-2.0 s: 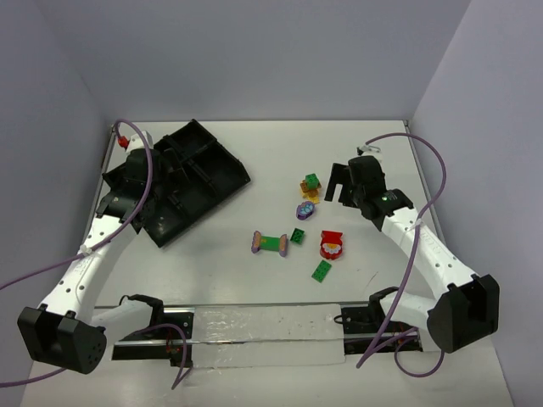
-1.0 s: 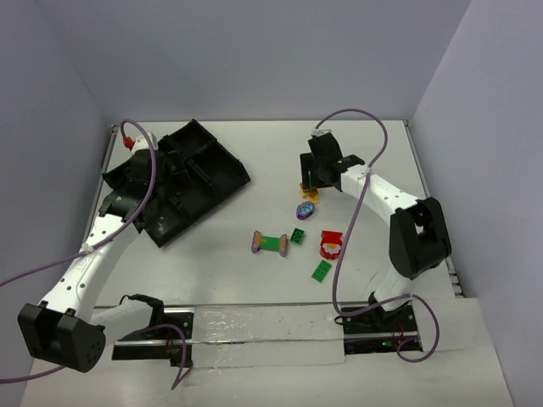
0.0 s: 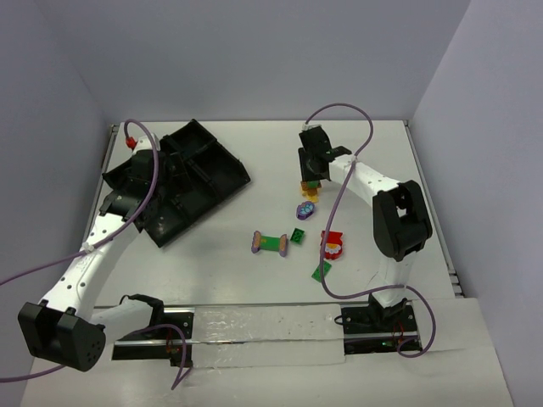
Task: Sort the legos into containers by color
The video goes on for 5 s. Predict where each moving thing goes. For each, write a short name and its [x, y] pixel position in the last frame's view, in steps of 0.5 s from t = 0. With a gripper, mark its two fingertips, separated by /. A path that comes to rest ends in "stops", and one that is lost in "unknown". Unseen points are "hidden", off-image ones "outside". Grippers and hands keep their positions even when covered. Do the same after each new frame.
green square brick: [312, 182] [309, 185] [310, 186] [310, 187] [311, 187] [304, 181] [282, 182] [272, 183] [268, 184] [264, 184] [264, 181]
brown flat plate: [305, 187] [301, 189] [301, 190] [301, 191] [302, 191] [295, 183] [273, 183] [262, 184] [257, 185] [252, 186] [250, 184]
brown flat plate: [311, 187] [309, 189] [309, 190] [309, 191] [310, 191] [303, 185] [278, 187] [266, 189] [261, 190] [256, 191] [255, 189]
long yellow plate: [310, 194] [306, 194] [307, 195] [307, 196] [307, 196] [299, 193] [271, 192] [257, 193] [250, 194] [243, 196] [242, 193]
rounded yellow brick: [310, 192] [306, 194] [307, 194] [307, 194] [307, 194] [300, 189] [274, 188] [260, 189] [254, 191] [248, 192] [246, 190]
robot's left gripper: [157, 190]/[186, 181] [162, 184]/[191, 176] [162, 184]/[191, 176] [162, 184]/[191, 176] [162, 184]/[191, 176] [166, 184]/[195, 176] [208, 192]/[233, 189] [225, 195]/[245, 192] [217, 190]/[226, 183] [225, 191]/[227, 187] [229, 195]/[232, 193]
robot's right gripper: [307, 177]/[317, 176] [304, 181]/[314, 179] [305, 181]/[314, 179] [303, 181]/[316, 179] [304, 184]/[316, 183] [303, 182]/[313, 181] [279, 176]/[288, 177] [264, 183]/[269, 186] [263, 182]/[266, 184] [263, 181]/[264, 182] [262, 178]/[263, 180]

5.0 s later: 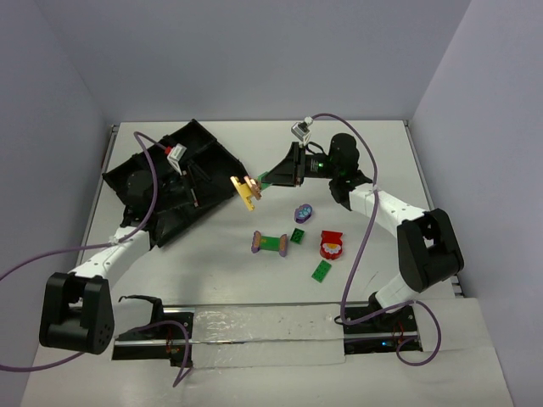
green square brick: [264, 181] [264, 181] [264, 181] [266, 178] [280, 176] [295, 184] [300, 188] [303, 188] hidden hidden hidden
brown flat plate: [250, 184] [250, 184] [250, 184] [252, 182] [268, 177] [286, 186] [292, 191] stops
brown flat plate: [255, 189] [255, 189] [255, 189] [256, 187] [271, 181] [291, 189] [298, 192] [302, 192] hidden hidden hidden
long yellow plate: [242, 193] [243, 194] [243, 195] [245, 194] [241, 190] [237, 190] [235, 191] [234, 191] [233, 196] [232, 199] [228, 202]
rounded yellow brick: [246, 190] [246, 190] [246, 191] [248, 188] [245, 183] [240, 184] [238, 185] [237, 185] [236, 190] [235, 192] [233, 195]
robot's left gripper: [229, 195]/[232, 193] [233, 184]/[234, 182] [237, 180]/[237, 178] [237, 178]/[237, 176] [233, 174]/[235, 172] [228, 175]/[230, 172] [225, 178]/[229, 174] [224, 179]/[228, 175] [224, 184]/[228, 179] [223, 187]/[227, 183] [222, 188]/[226, 184]
robot's right gripper: [262, 178]/[263, 180] [262, 179]/[263, 181] [262, 179]/[263, 181] [263, 178]/[263, 179] [280, 172]/[281, 175] [292, 179]/[301, 181] [290, 186]/[310, 187] [272, 170]/[283, 167] [241, 194]/[251, 190] [233, 194]/[242, 191] [232, 194]/[236, 193]

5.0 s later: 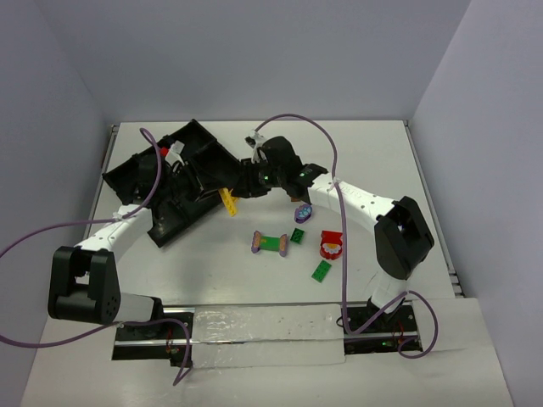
long yellow plate: [227, 202] [227, 203] [207, 162] [196, 144] [191, 141] [194, 141] [194, 141] [194, 141] [194, 141] [194, 141] hidden
rounded yellow brick: [233, 195] [237, 194] [249, 197] [253, 197] [252, 197] [250, 198] [247, 189] [243, 183] [243, 182] [235, 174] [216, 142]
robot's left gripper: [222, 188]/[226, 184] [222, 189]/[226, 185] [213, 172]/[218, 167] [171, 121]/[178, 116] [173, 127]/[180, 122] [178, 138]/[194, 126] [209, 170]/[221, 155] [234, 182]/[239, 170] [238, 187]/[242, 180] [236, 177]/[238, 175] [202, 132]/[206, 130]
robot's right gripper: [232, 194]/[236, 193] [239, 190]/[241, 189] [259, 190]/[259, 190] [265, 192]/[265, 192] [263, 191]/[263, 191] [260, 194]/[260, 194] [257, 185]/[257, 185] [254, 180]/[254, 180] [253, 179]/[253, 179] [242, 178]/[268, 179] [265, 164]/[293, 165]

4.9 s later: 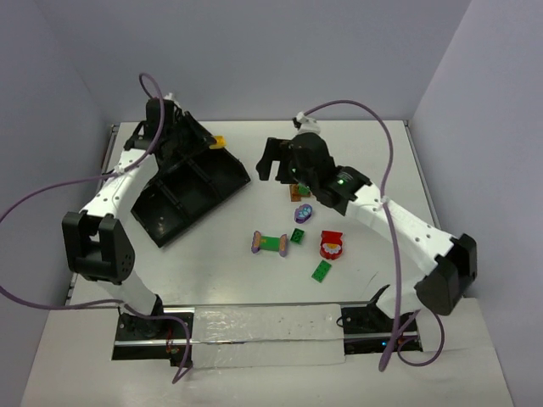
green square brick: [304, 188] [304, 188] hidden hidden [304, 188] [304, 189] [309, 182] [343, 181] hidden hidden hidden
brown flat plate: [295, 192] [295, 192] [295, 192] [295, 192] [295, 192] [295, 192] [295, 192] [295, 192] [295, 192] [291, 191] [277, 184]
brown flat plate: [303, 192] [303, 192] hidden hidden [303, 192] [303, 192] [306, 184] [339, 183] [349, 181] stops
rounded yellow brick: [216, 142] hidden [192, 148] [187, 148] hidden hidden [187, 148] stops
robot's left gripper: [211, 143]/[214, 141] [185, 138]/[189, 136] [177, 146]/[198, 133] [187, 132]/[211, 121] [204, 158]/[231, 148] [211, 163]/[237, 154] [230, 175]/[257, 169] [274, 174]/[299, 173] [282, 188]/[304, 189] [286, 192]/[295, 192] [278, 181]/[287, 182]
robot's right gripper: [259, 166]/[287, 167] [273, 176]/[301, 178] [274, 186]/[302, 187] [290, 189]/[311, 190] [297, 184]/[319, 187] [299, 186]/[314, 189] [303, 182]/[312, 184] [339, 180]/[349, 184] [352, 178]/[361, 182] stops

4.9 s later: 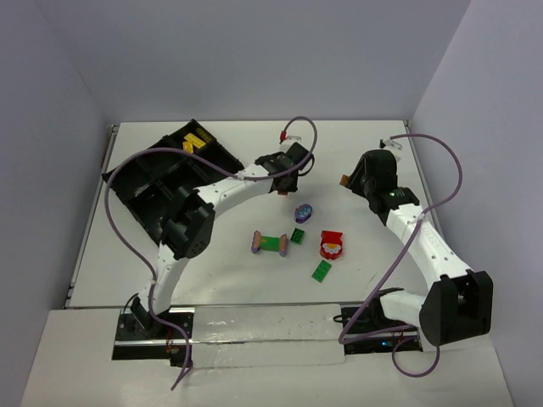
green square brick: hidden [350, 181] [350, 181] [344, 182] [321, 185] [306, 186] [304, 184] stops
brown flat plate: [283, 187] [237, 163] [224, 170] [221, 181] hidden hidden hidden hidden hidden hidden hidden
brown flat plate: [348, 182] [346, 182] [346, 182] [339, 183] [316, 186] [301, 187] [299, 184] [299, 184] [299, 187] stops
robot's left gripper: [279, 184]/[287, 185] [230, 151]/[239, 149] [217, 162]/[228, 158] [219, 162]/[237, 156] [265, 180]/[279, 177] [284, 186]/[294, 184] [289, 191]/[297, 190] [291, 191]/[298, 189] [291, 183]/[296, 181] [292, 183]/[296, 181] [292, 181]/[292, 181]
robot's right gripper: [351, 179]/[360, 183] [350, 178]/[359, 183] [349, 179]/[358, 183] [343, 180]/[353, 184] [316, 182]/[325, 184] [302, 183]/[311, 185] [301, 180]/[310, 182] stops

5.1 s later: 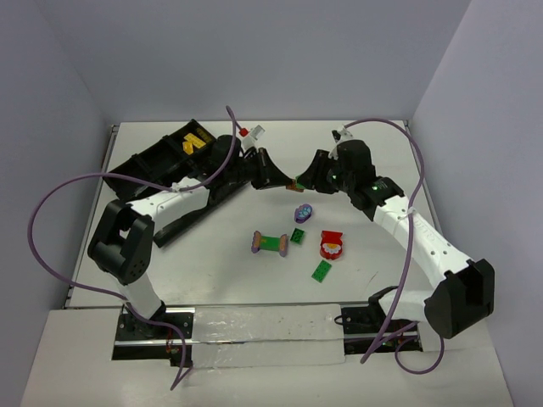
green square brick: [301, 182] [318, 176] [318, 176] [313, 180] [297, 191] [283, 203] [280, 205] [280, 206] [280, 205] [276, 195] [272, 192]
brown flat plate: [294, 187] [242, 170] hidden [229, 176] [229, 177] [229, 177] [229, 177] [229, 177] [229, 177] [229, 177] hidden
robot's left gripper: [291, 181]/[291, 181] [247, 169]/[247, 169] [219, 162]/[219, 162] [211, 159]/[232, 153] [215, 160]/[234, 155] [211, 168]/[231, 162] [212, 171]/[231, 165] [213, 173]/[232, 167] [213, 175]/[232, 169] [218, 178]/[237, 176] [235, 183]/[250, 194]
robot's right gripper: [299, 179]/[308, 181] [315, 173]/[325, 176] [316, 174]/[326, 176] [315, 176]/[324, 178] [283, 190]/[292, 190] [277, 201]/[286, 200] [275, 205]/[285, 204] [274, 204]/[288, 203] [275, 204]/[285, 203] [279, 172]/[288, 174] [272, 183]/[278, 185]

